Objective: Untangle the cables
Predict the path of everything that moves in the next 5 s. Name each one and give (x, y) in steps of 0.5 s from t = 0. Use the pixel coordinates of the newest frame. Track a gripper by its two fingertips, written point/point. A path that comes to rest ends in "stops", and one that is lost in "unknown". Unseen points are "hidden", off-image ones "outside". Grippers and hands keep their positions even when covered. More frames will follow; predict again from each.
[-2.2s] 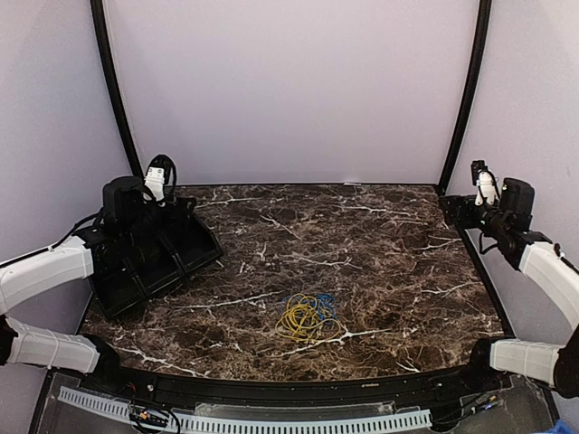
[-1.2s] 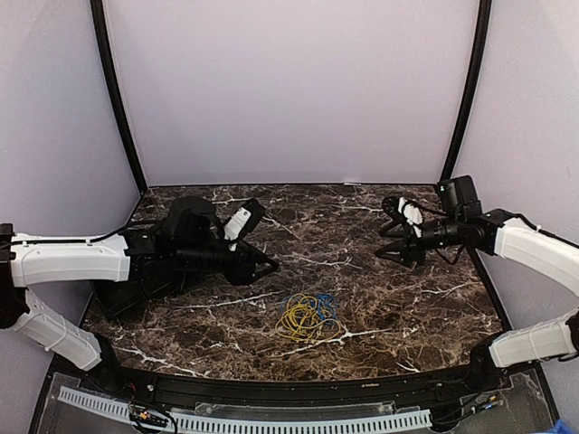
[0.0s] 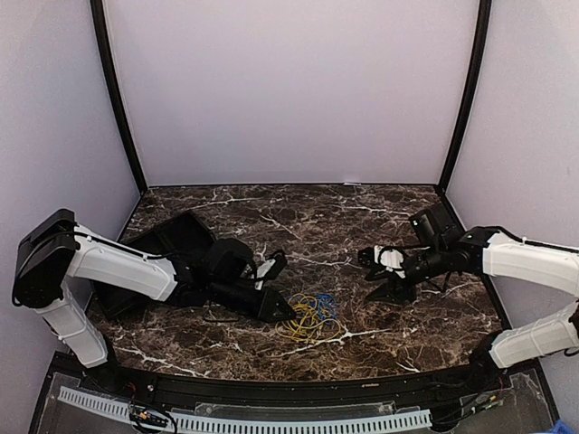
yellow cable: (299, 319) (298, 316) (295, 311) (293, 308) (278, 279) (239, 214) (212, 190) (203, 204) (184, 225) (147, 205) (137, 194)
yellow cable with black mark: (307, 317) (306, 316) (304, 315) (302, 315) (299, 318) (298, 320) (306, 313) (316, 302) (319, 298) stops
yellow cable: (311, 324) (308, 322) (304, 320) (301, 320) (297, 322) (296, 325) (302, 318) (310, 309) stops
blue cable: (319, 306) (319, 307) (319, 308) (319, 311) (319, 315) (321, 318) (327, 313) (334, 307) stops
robot's left gripper: (289, 316)/(295, 317) (295, 311)/(295, 311) (292, 287)/(293, 287) (287, 282)/(287, 282) (266, 262)/(266, 263) (189, 128)/(190, 128) (149, 101)/(150, 100) (150, 113)/(150, 113) (154, 154)/(155, 154) (112, 137)/(113, 137) (111, 106)/(112, 106)
robot's right gripper: (367, 299)/(367, 279) (357, 285)/(356, 264) (317, 278)/(316, 260) (294, 296)/(292, 283) (290, 309)/(290, 306) (292, 309)/(291, 306) (305, 304)/(305, 301) (316, 282)/(316, 272) (363, 248)/(364, 231) (395, 256)/(400, 241) (396, 259)/(402, 242)

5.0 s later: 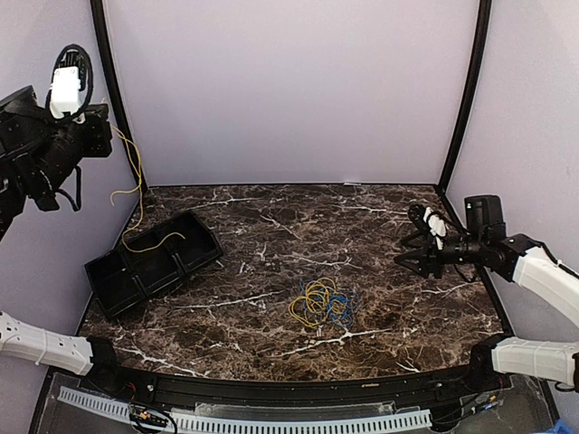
yellow cable: (136, 194) (160, 193) (179, 210) (190, 230) (192, 236) (192, 240) (196, 247) (194, 246) (190, 239) stops
robot's left gripper: (109, 108)/(110, 107) (153, 118)/(154, 118) (157, 148)/(158, 148) (178, 188)/(179, 188) (169, 198)/(170, 198) (173, 222)/(174, 222) (186, 236)/(187, 236) (175, 239)/(179, 239) (155, 214)/(173, 215) (165, 203)/(180, 204) (180, 233)/(189, 235)

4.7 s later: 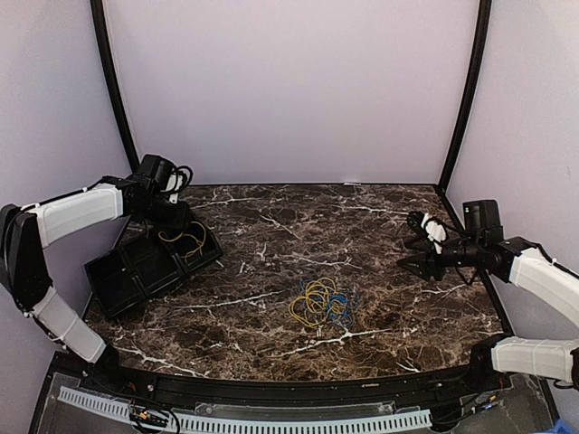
robot's left gripper: (176, 220)/(190, 222) (181, 233)/(185, 234) (187, 233)/(188, 233) (190, 235)/(190, 235) (180, 237)/(188, 236) (182, 213)/(198, 213) (276, 262)/(288, 268) (301, 279)/(312, 286) (309, 279)/(316, 283) (315, 281)/(315, 281) (314, 265)/(314, 265)

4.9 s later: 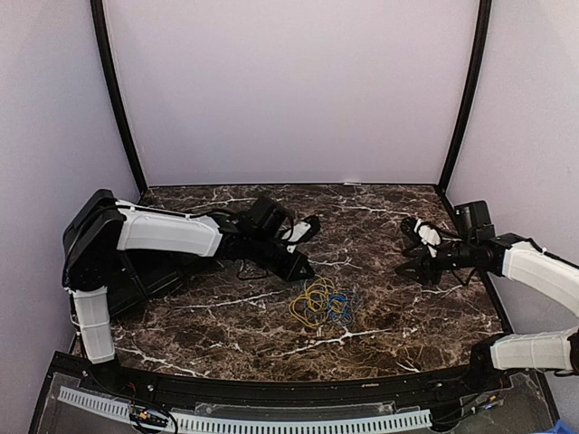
yellow cable with black mark: (319, 297) (327, 286) (330, 283) (330, 285) (329, 287) (325, 279) (303, 248) (264, 180) (213, 132) (184, 141) (199, 170)
yellow cable: (313, 307) (316, 304) (318, 305) (318, 307) (318, 308) (318, 307) (296, 311) (288, 310) (313, 293) (335, 278) (340, 275)
blue cable: (337, 305) (339, 305) (346, 309) (347, 309) (347, 309) (347, 309) (316, 303) (297, 292) (314, 272) (333, 259) (340, 255)
robot's left gripper: (313, 275)/(313, 276) (331, 250)/(331, 250) (333, 244)/(333, 245) (328, 246)/(329, 247) (325, 252)/(328, 255) (319, 246)/(320, 246) (297, 213)/(298, 213) (209, 45)/(209, 45) (155, 3)/(156, 3) outside (177, 67)/(178, 67)
robot's right gripper: (396, 270)/(403, 253) (366, 236)/(367, 215) (348, 260)/(342, 241) (331, 248)/(330, 247) (328, 249)/(328, 248) (323, 253)/(320, 241) (300, 287)/(299, 285) (302, 297)/(302, 295) (322, 283)/(325, 279) (347, 264)/(353, 258) (356, 229)/(365, 213)

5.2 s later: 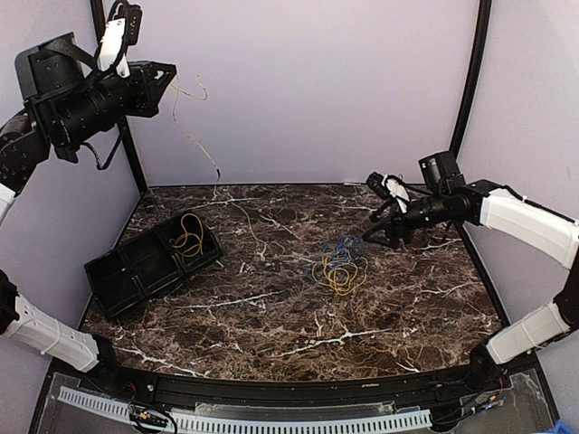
yellow cable with black mark: (211, 168) (200, 188) (206, 169) (199, 166) (191, 163) (185, 159) (181, 154) (182, 156) (176, 159) (164, 172) (181, 195)
robot's left gripper: (173, 69)/(174, 69) (189, 83)/(190, 83) (181, 76)/(182, 76) (168, 64)/(169, 64) (157, 48)/(158, 48) (157, 53)/(159, 53) (156, 40)/(157, 40) (156, 39)/(157, 39) (153, 43)/(154, 43) (134, 64)/(136, 64) (159, 115)/(160, 115)
robot's right gripper: (363, 238)/(371, 220) (388, 275)/(395, 252) (392, 265)/(401, 241) (393, 265)/(402, 241) (393, 266)/(401, 241) (392, 266)/(401, 242) stops

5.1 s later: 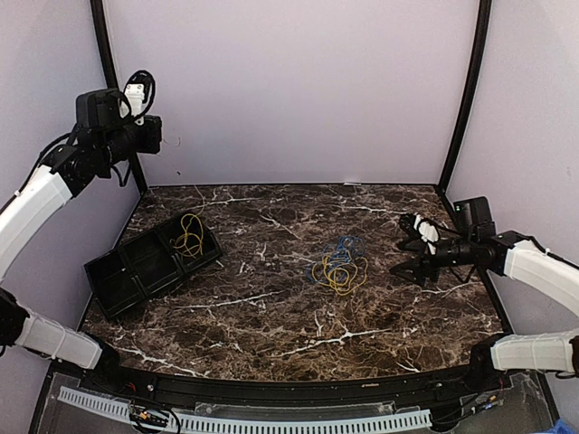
yellow cable with black mark: (184, 198) (175, 199) (171, 217) (181, 217) (200, 219) (197, 223) (184, 239) (182, 242) stops
robot's left gripper: (159, 124)/(160, 124) (140, 137)/(141, 137) (144, 173)/(145, 173) (183, 175)/(184, 175) (230, 182)/(231, 182) (209, 189)/(209, 189) (186, 213)/(187, 213) (188, 222)/(189, 222) (196, 219)/(198, 219) (166, 199)/(186, 201) (142, 225)/(165, 222)

